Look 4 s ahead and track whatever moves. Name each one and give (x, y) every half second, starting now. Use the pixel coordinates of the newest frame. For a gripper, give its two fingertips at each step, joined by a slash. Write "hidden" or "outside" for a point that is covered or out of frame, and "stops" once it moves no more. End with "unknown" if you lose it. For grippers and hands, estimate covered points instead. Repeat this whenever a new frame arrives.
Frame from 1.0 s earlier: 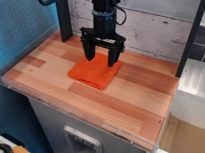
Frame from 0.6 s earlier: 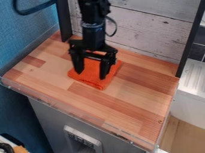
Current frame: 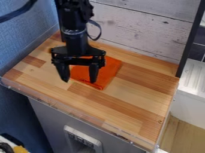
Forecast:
black robot gripper: (67, 82)/(93, 83) (56, 81)/(83, 80) (46, 73)/(73, 71) (45, 75)/(72, 72) (45, 76)/(71, 73) (47, 76)/(73, 74) (48, 76)/(74, 73) (44, 71)/(70, 69) (39, 65)/(65, 62)

